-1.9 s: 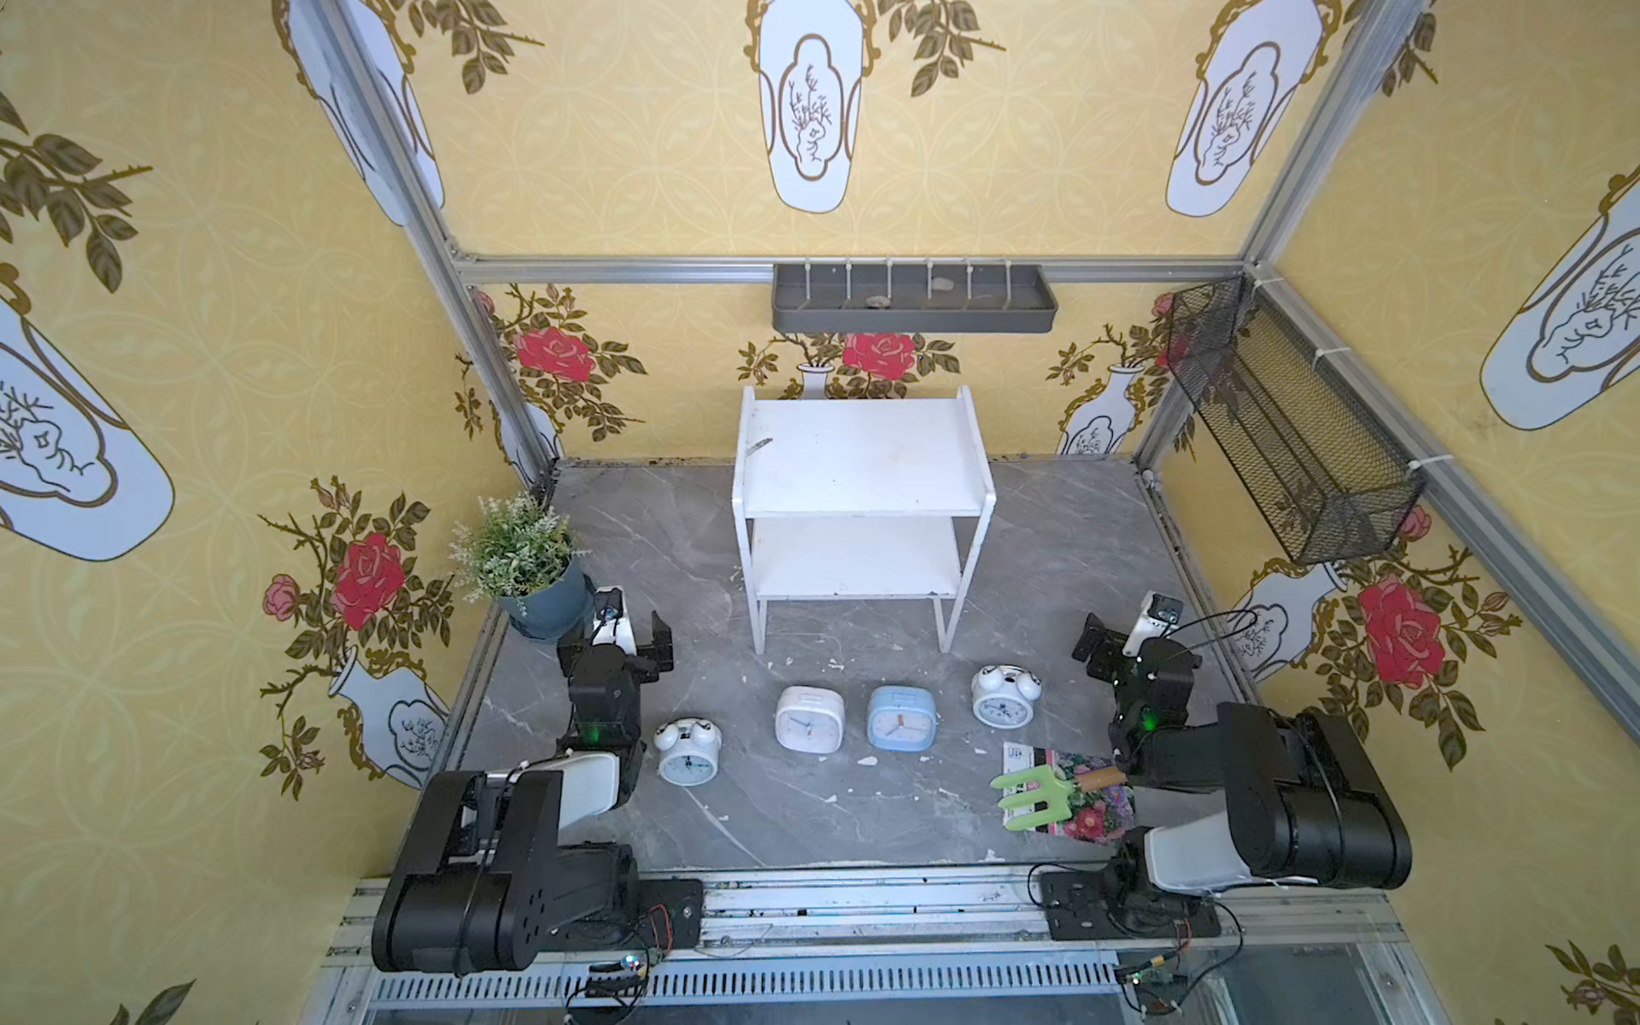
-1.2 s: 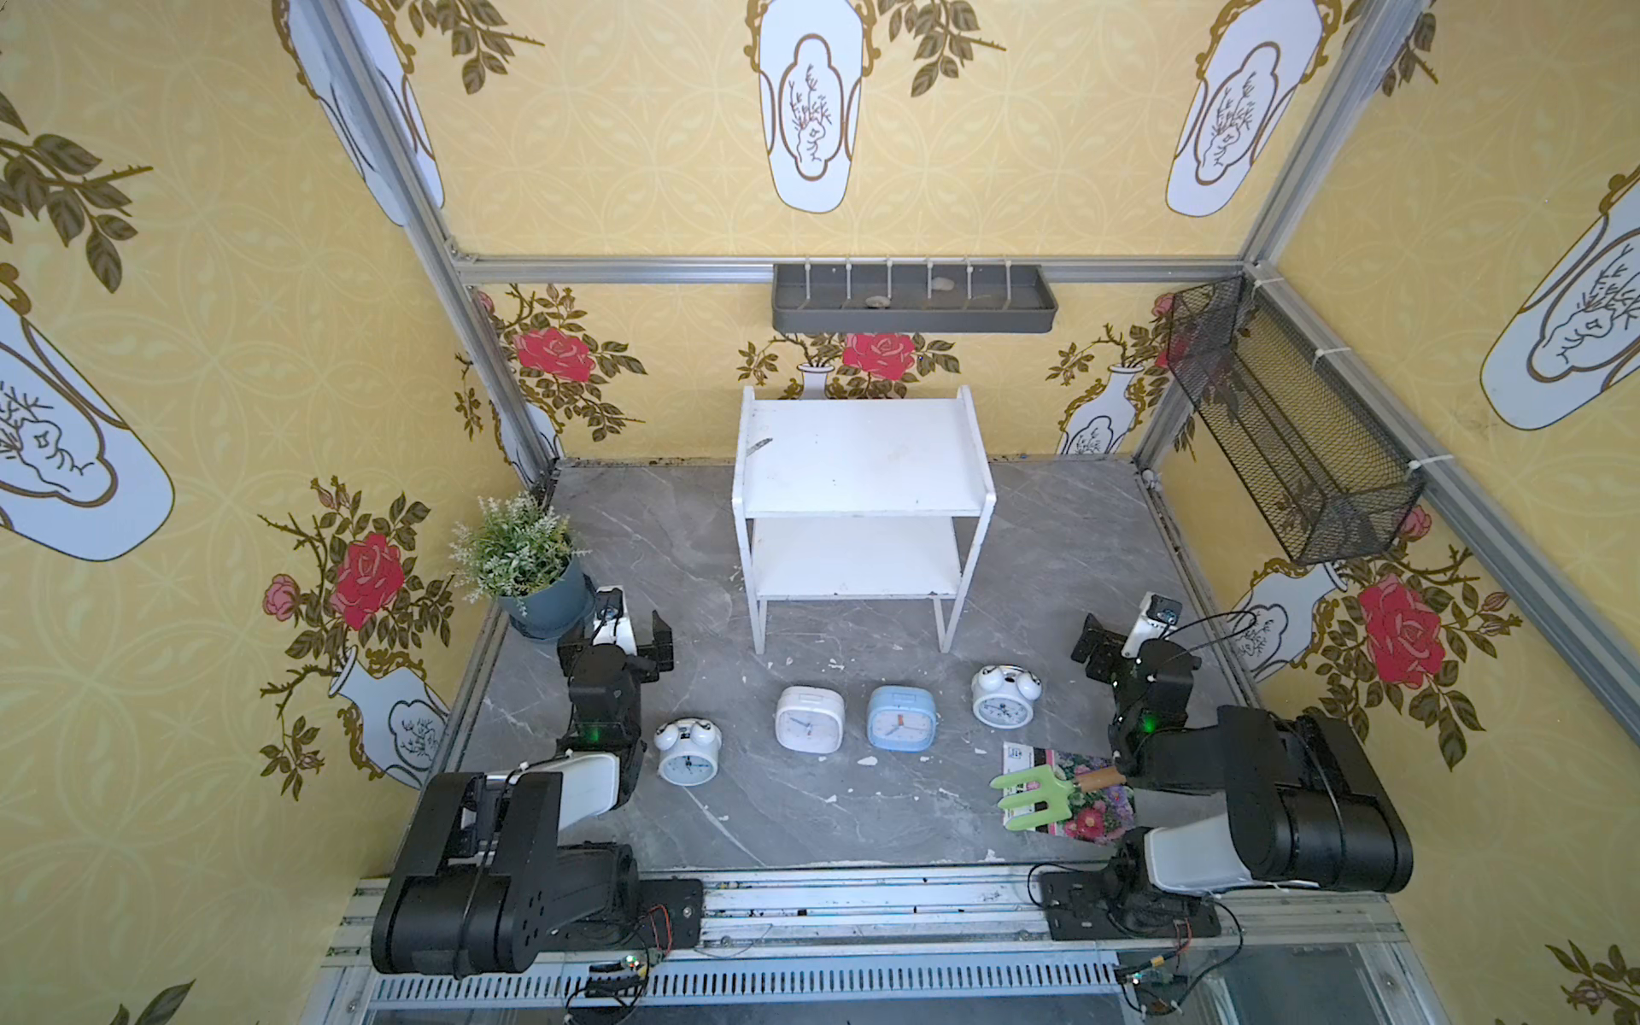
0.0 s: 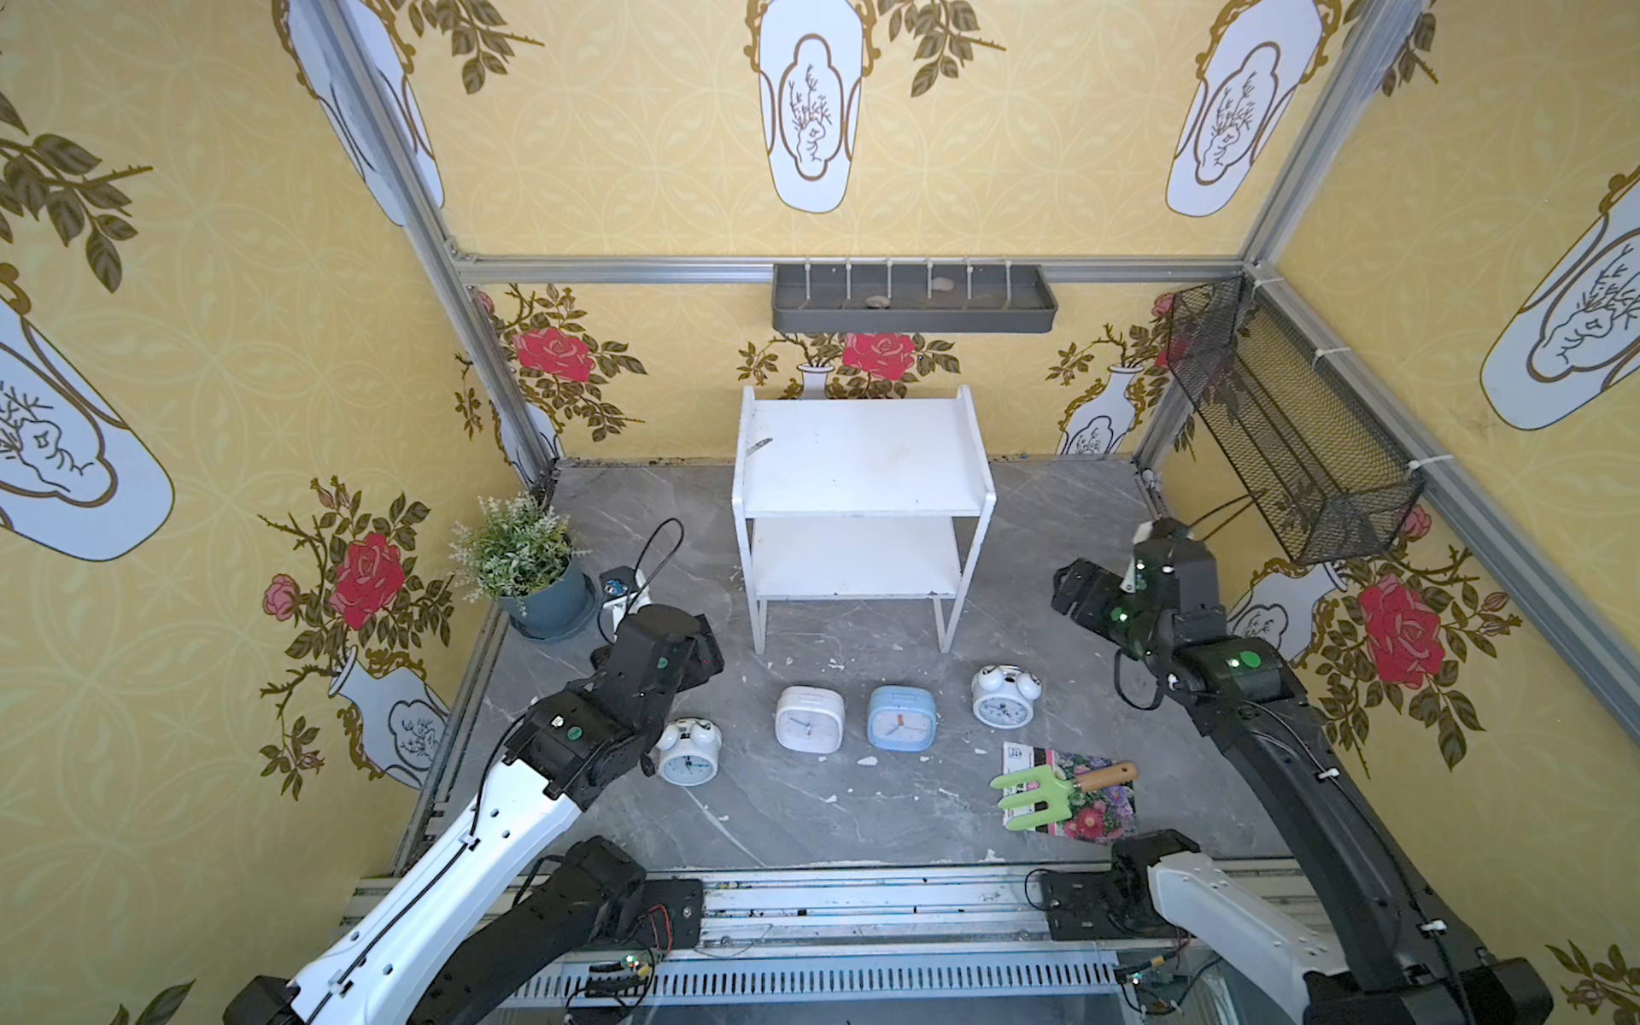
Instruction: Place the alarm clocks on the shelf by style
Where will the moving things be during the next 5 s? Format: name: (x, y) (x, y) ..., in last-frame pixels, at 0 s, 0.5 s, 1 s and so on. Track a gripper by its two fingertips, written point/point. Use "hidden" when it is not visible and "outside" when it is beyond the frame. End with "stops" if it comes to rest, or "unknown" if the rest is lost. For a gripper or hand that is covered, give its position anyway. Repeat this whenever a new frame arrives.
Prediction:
white square alarm clock: (810, 720) (810, 720) (810, 720) (809, 720) (807, 722) (805, 727) (841, 668) (851, 648) (843, 651) (846, 659) (845, 621)
robot's left gripper: (639, 643)/(704, 622) (655, 670)/(715, 646) (652, 680)/(708, 649) (658, 678)/(711, 648) (662, 679)/(715, 651) (663, 674)/(717, 647) (741, 624)/(784, 626) (799, 610)/(820, 648) (816, 613)/(825, 636) (824, 620)/(827, 635) (815, 587)/(819, 597)
robot's right gripper: (1059, 575)/(1115, 603) (858, 688)/(909, 656) (825, 708)/(853, 675) (813, 711)/(834, 681) (811, 718)/(826, 696) (810, 723)/(821, 705) (855, 668)/(867, 650) (878, 640)/(884, 622) (872, 640)/(877, 623) (876, 640)/(881, 624) (881, 614)/(901, 582)

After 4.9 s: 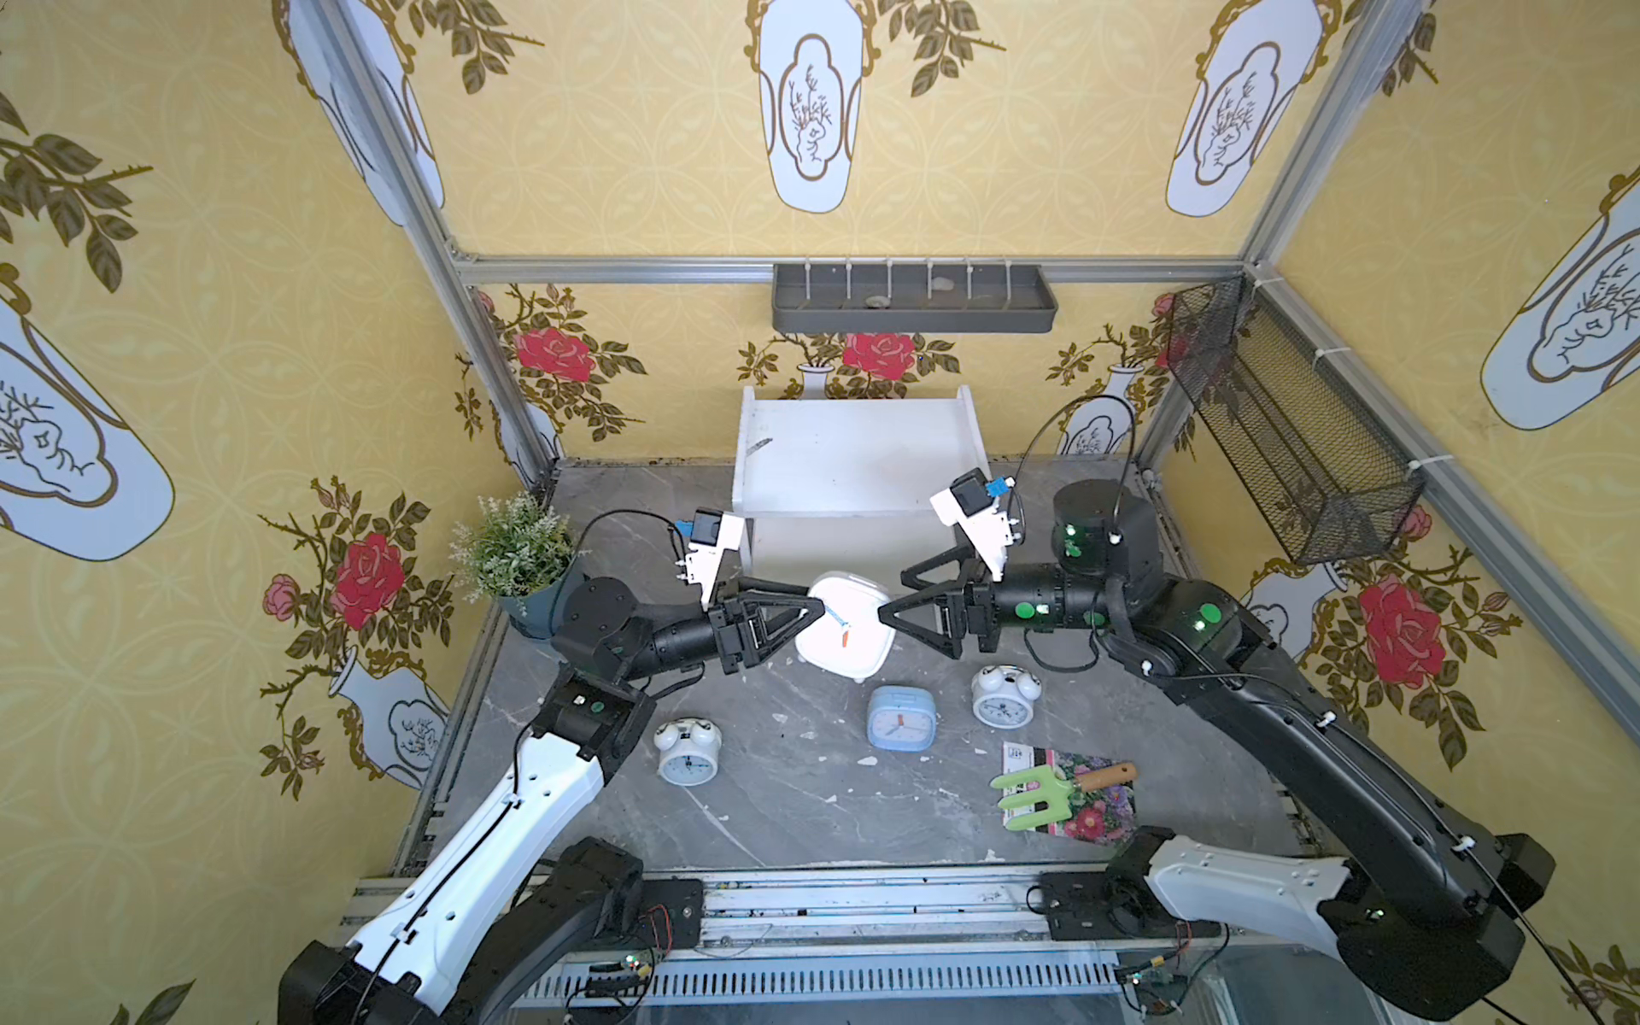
white square alarm clock: (846, 625) (841, 591) (837, 579) (827, 529) (810, 445) (811, 436) (789, 442) stops
robot's left gripper: (817, 595)/(821, 606) (807, 561)/(809, 573) (804, 560)/(806, 571) (749, 528)/(771, 542) (656, 613)/(699, 583) (669, 628)/(711, 600) (675, 627)/(716, 601) (679, 624)/(719, 599) (681, 620)/(722, 596) (686, 629)/(726, 605) (717, 655)/(756, 637)
robot's right gripper: (881, 614)/(902, 580) (875, 602)/(883, 579) (870, 593)/(874, 582) (871, 545)/(876, 531) (840, 448)/(850, 432) (837, 443)/(845, 429) (814, 451)/(820, 435) (816, 451)/(824, 433) (818, 452)/(831, 427) (856, 472)/(881, 434) (860, 680)/(894, 636)

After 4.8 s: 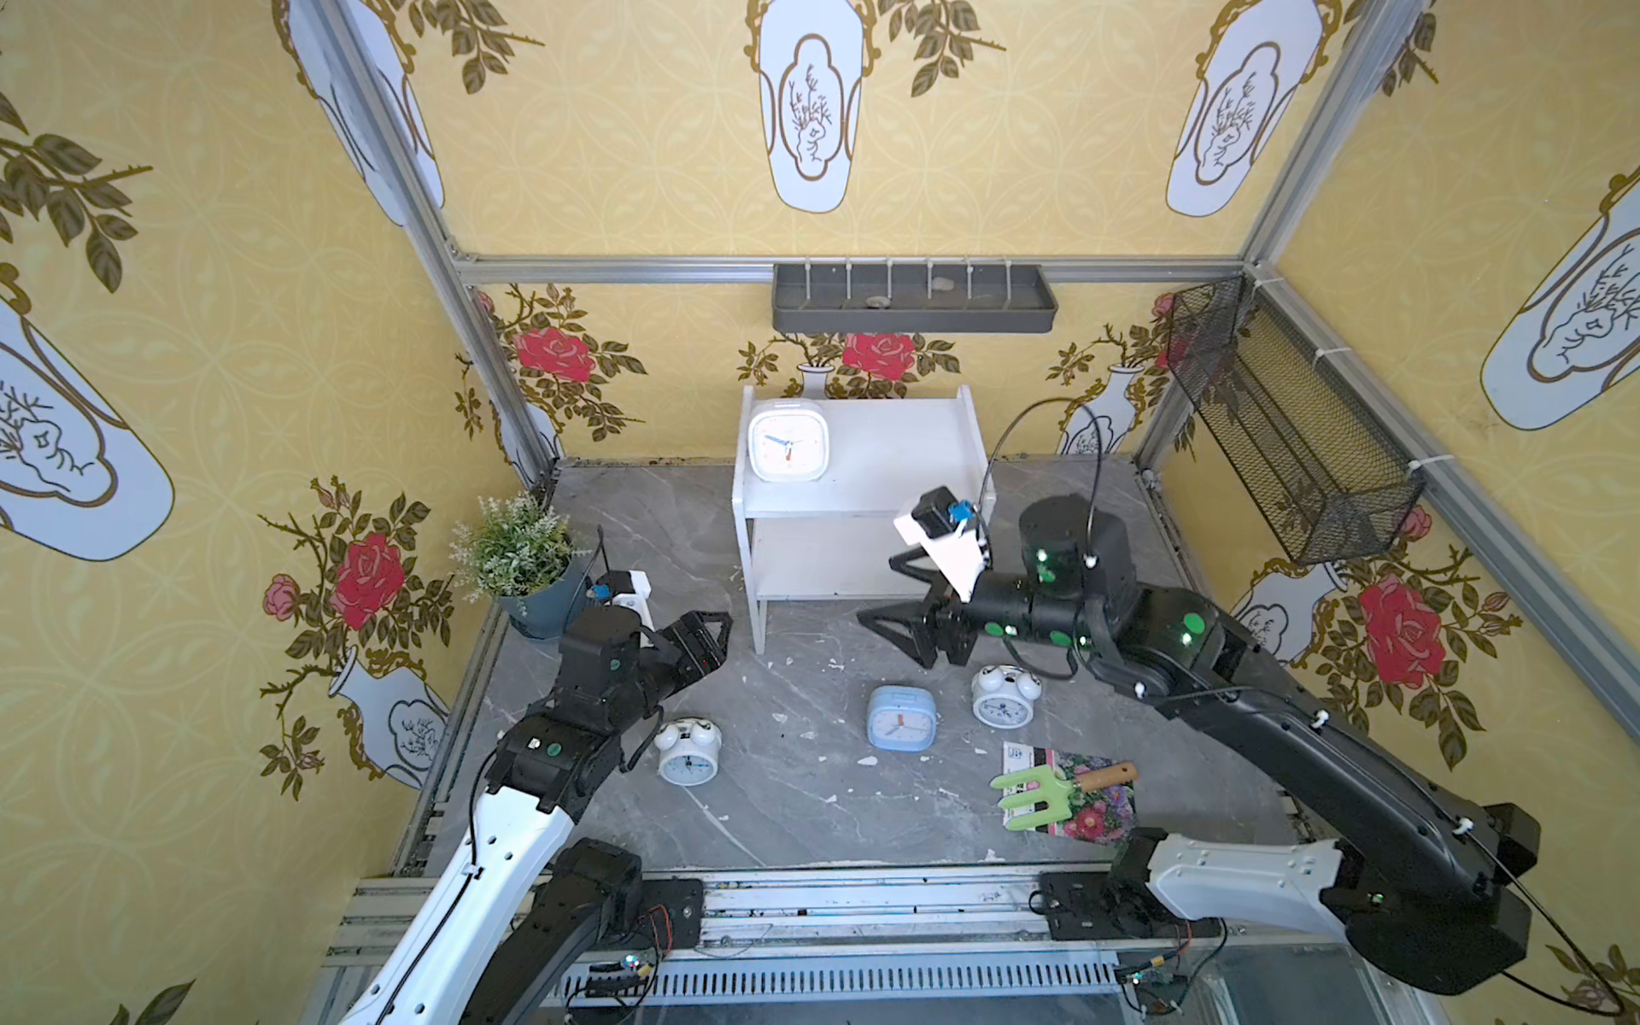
blue square alarm clock: (902, 717) (902, 717) (902, 717) (902, 717) (895, 721) (877, 728) (867, 732) (865, 734) (860, 735) (851, 745) (848, 748)
robot's left gripper: (692, 641)/(730, 618) (747, 678)/(790, 666) (739, 678)/(781, 664) (740, 683)/(783, 669) (742, 680)/(784, 666) (744, 679)/(786, 664) stops
robot's right gripper: (861, 614)/(891, 564) (877, 717)/(925, 691) (891, 694)/(943, 680) (888, 712)/(938, 695) (885, 713)/(928, 698) (869, 731)/(908, 714) (868, 731)/(910, 709) (861, 743)/(896, 715) (857, 744)/(892, 713) (852, 753)/(883, 721) (851, 752)/(879, 724)

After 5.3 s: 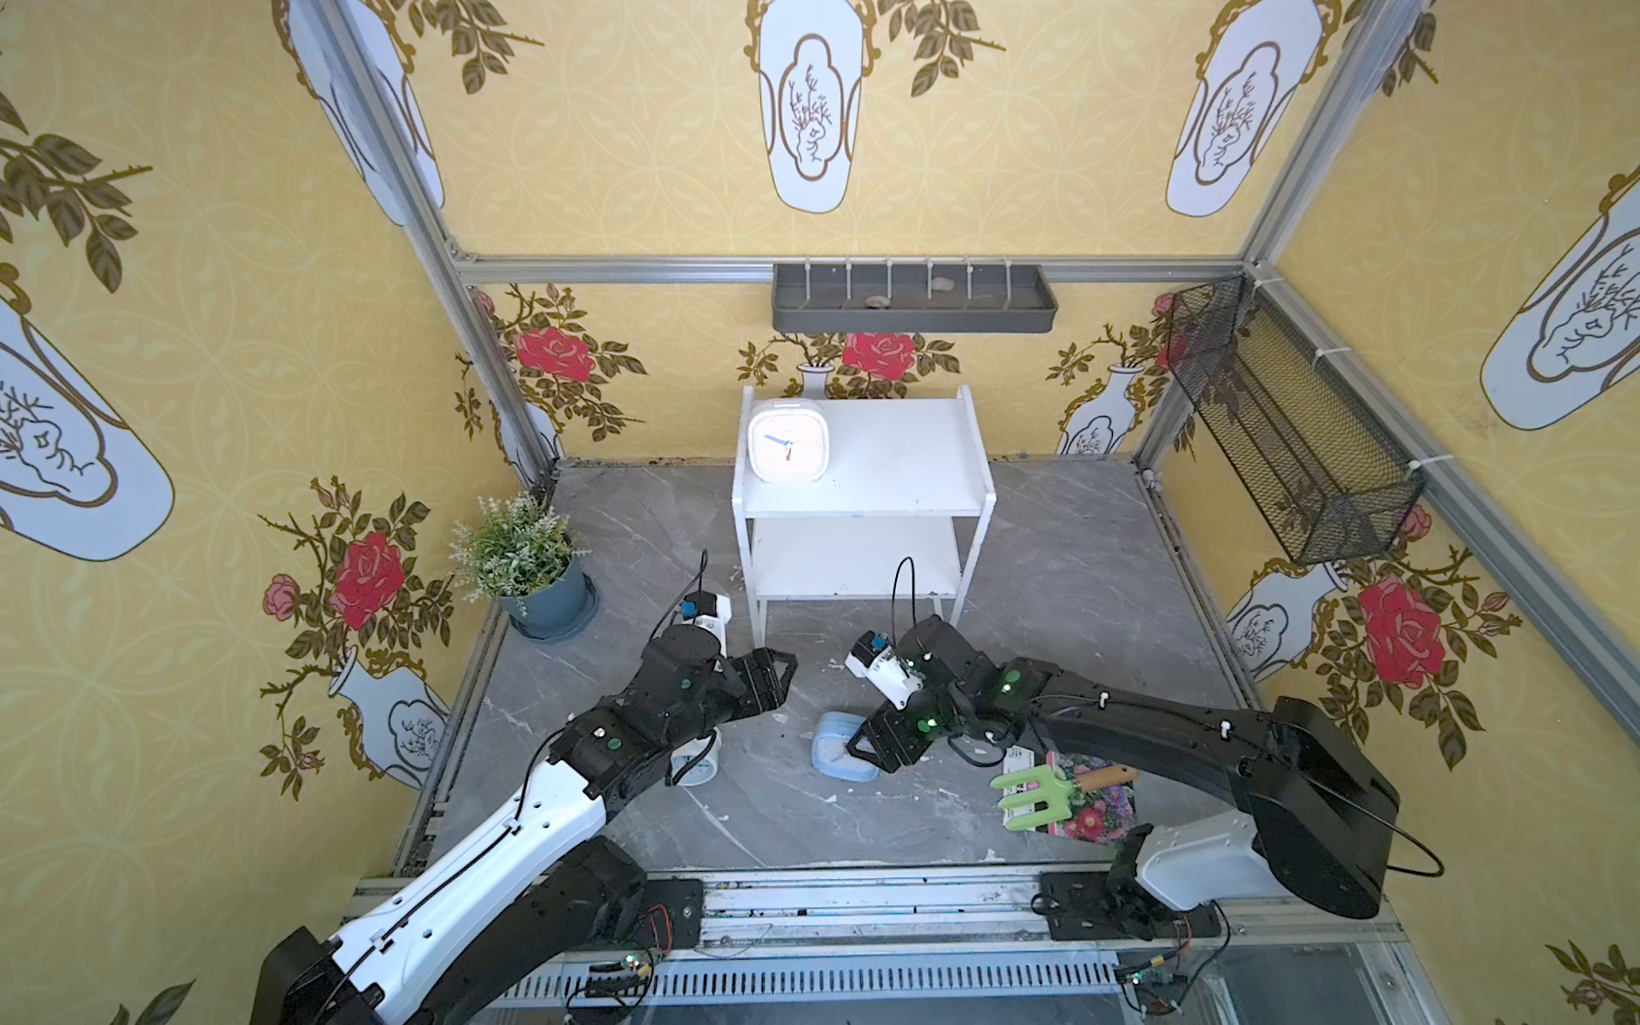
blue square alarm clock: (848, 748) (846, 748) (843, 746) (848, 725) (843, 725) (840, 721) (840, 722) (846, 708) (844, 672) (842, 655) (842, 649)
robot's left gripper: (753, 671)/(795, 661) (754, 669)/(795, 658) (752, 667)/(793, 657) (795, 648)/(820, 667) (811, 664)/(830, 693) (819, 679)/(828, 701) (824, 678)/(829, 695) (830, 666)/(834, 680) (819, 637)/(823, 646) (812, 620)/(813, 629) (812, 618)/(813, 628)
robot's right gripper: (849, 749)/(879, 719) (852, 752)/(870, 733) (852, 750)/(866, 733) (870, 734)/(880, 715) (875, 731)/(882, 710) (868, 724)/(875, 704) (870, 719)/(875, 700) (872, 706)/(881, 686) (874, 670)/(897, 640) (875, 667)/(878, 649) (871, 657)/(874, 644)

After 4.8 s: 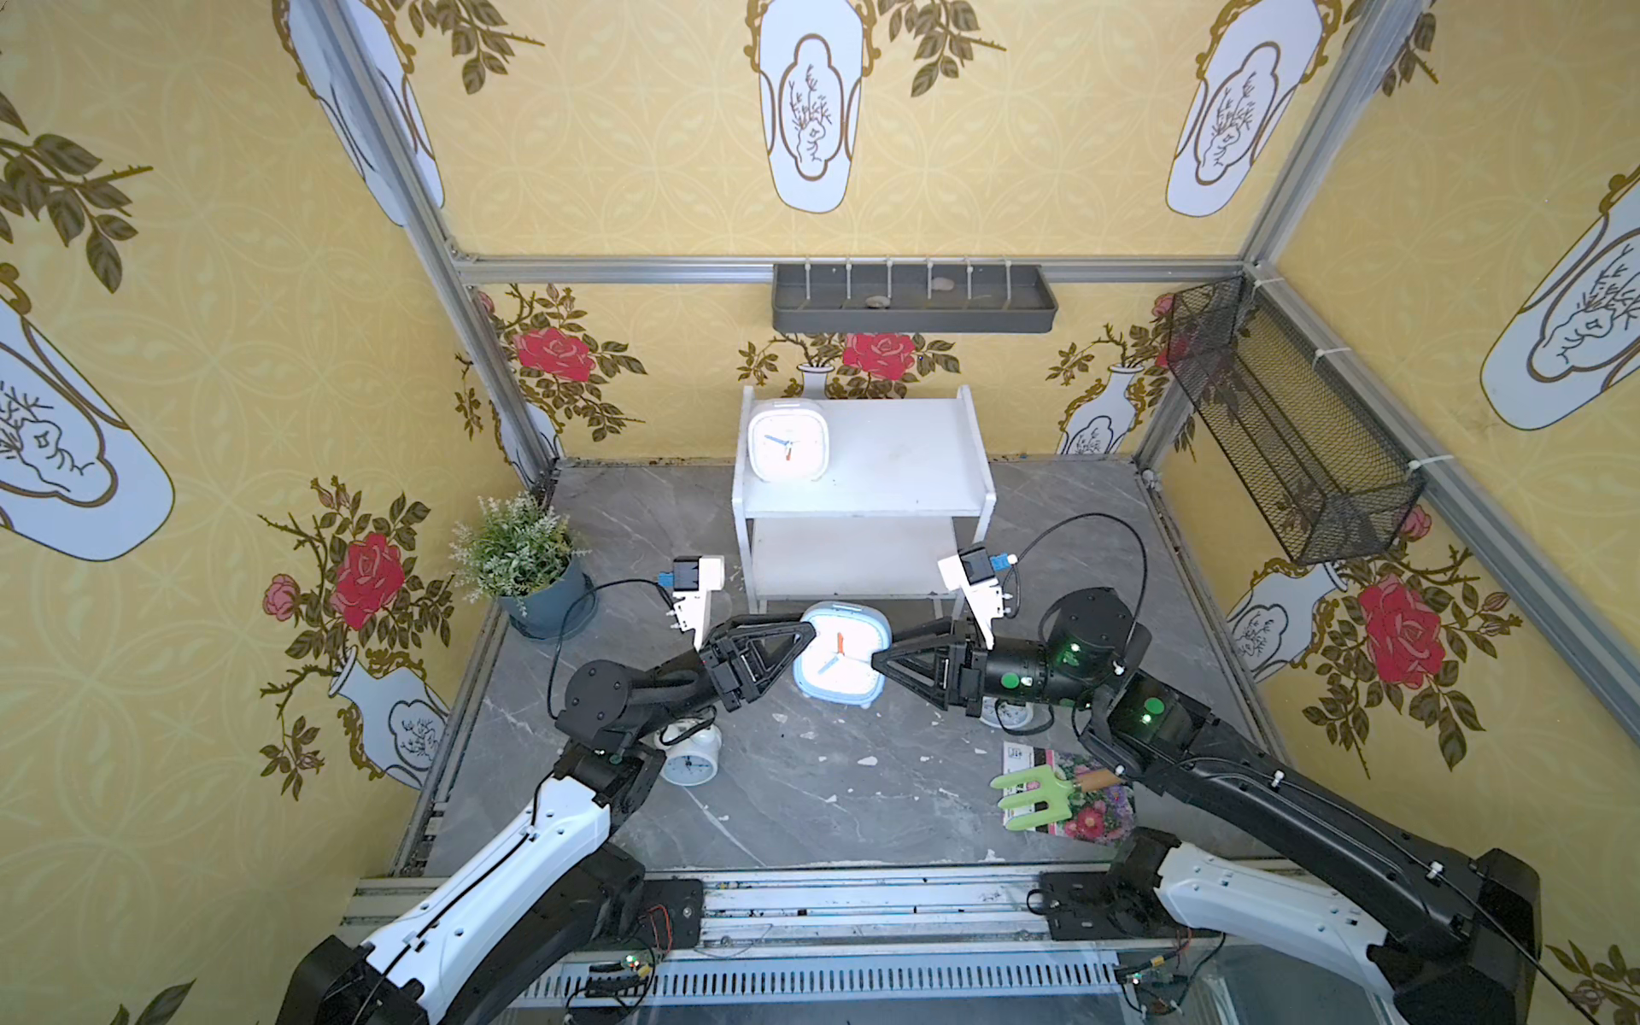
blue square alarm clock: (840, 653) (846, 640) (884, 540) (917, 446) (920, 427) (916, 429) (909, 434) stops
robot's left gripper: (812, 620)/(813, 630) (812, 614)/(815, 629) (750, 599)/(781, 609) (742, 626)/(780, 620) stops
robot's right gripper: (873, 659)/(876, 645) (872, 657)/(876, 643) (912, 543)/(921, 527) (966, 419)/(971, 406) (949, 430)/(952, 417) (946, 432)/(948, 419) (936, 436)/(939, 423) (931, 440)/(934, 426) (930, 443)/(937, 420) (931, 444)/(941, 421) (938, 444)/(951, 421)

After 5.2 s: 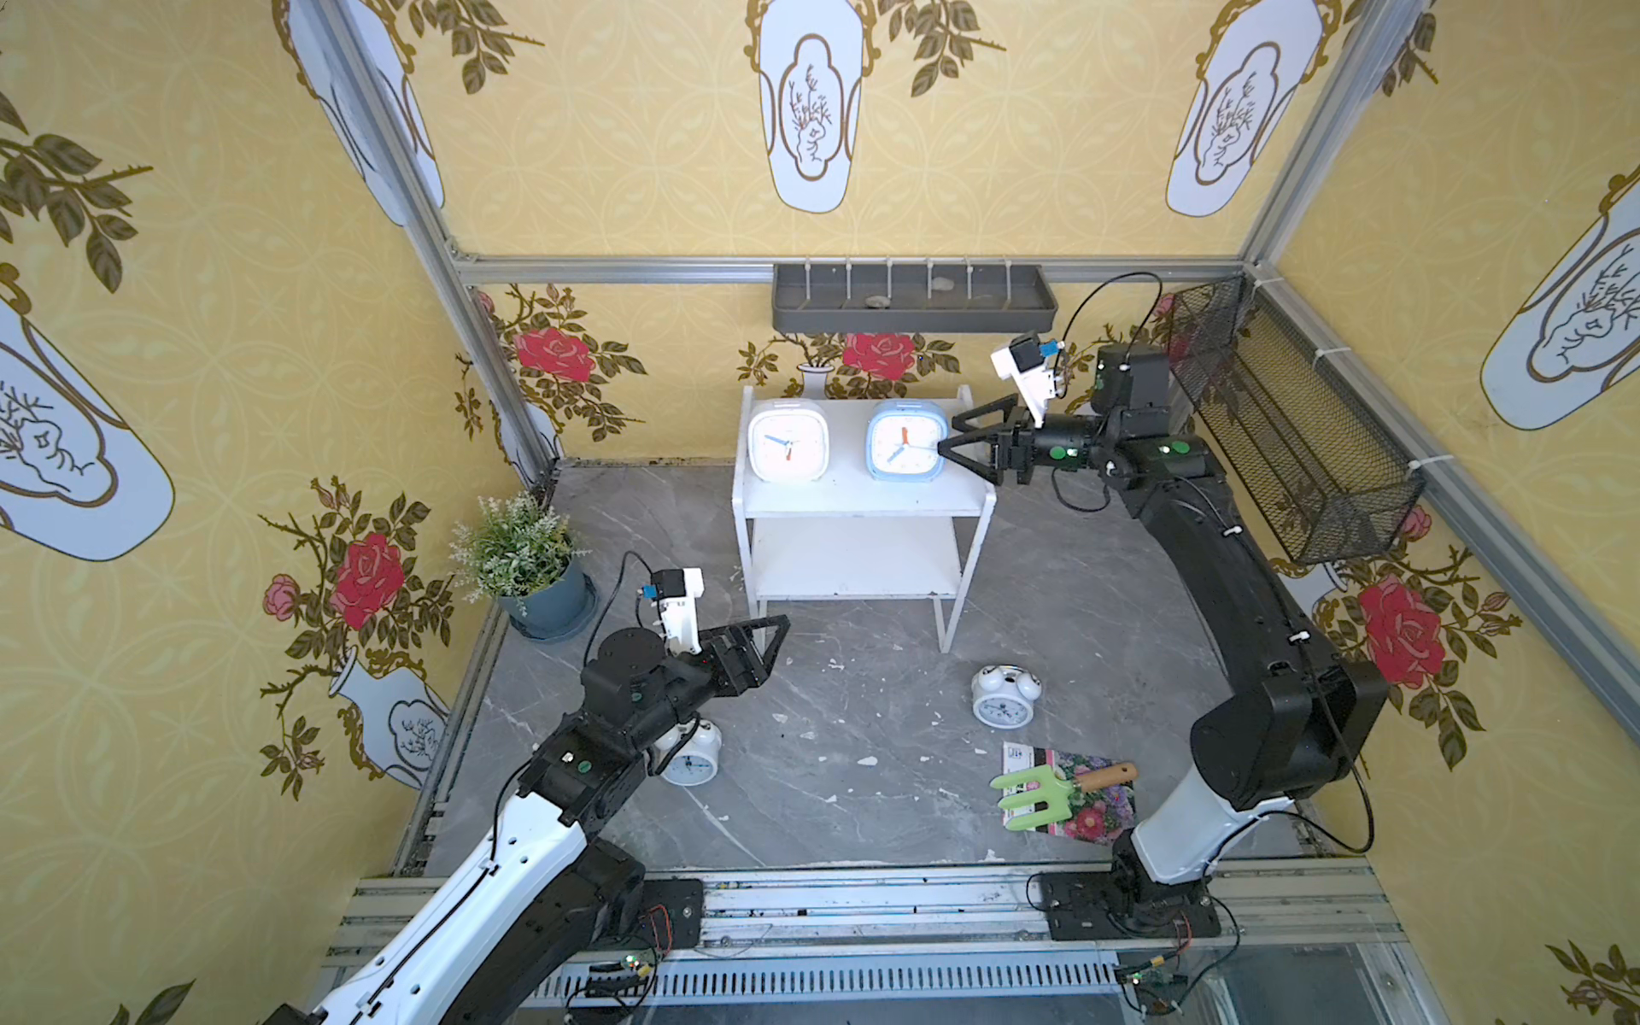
robot's left gripper: (749, 627)/(786, 621) (727, 630)/(766, 619) (687, 640)/(735, 620) (638, 709)/(686, 674) (618, 750)/(648, 711) stops
robot's right gripper: (941, 445)/(954, 422) (943, 479)/(971, 450) (881, 667)/(915, 643) (850, 731)/(903, 719) (782, 743)/(807, 726) (710, 728)/(728, 708) (683, 721)/(699, 702) (675, 726)/(689, 711) (674, 723)/(683, 713) (680, 724)/(682, 721) (720, 717)/(722, 716)

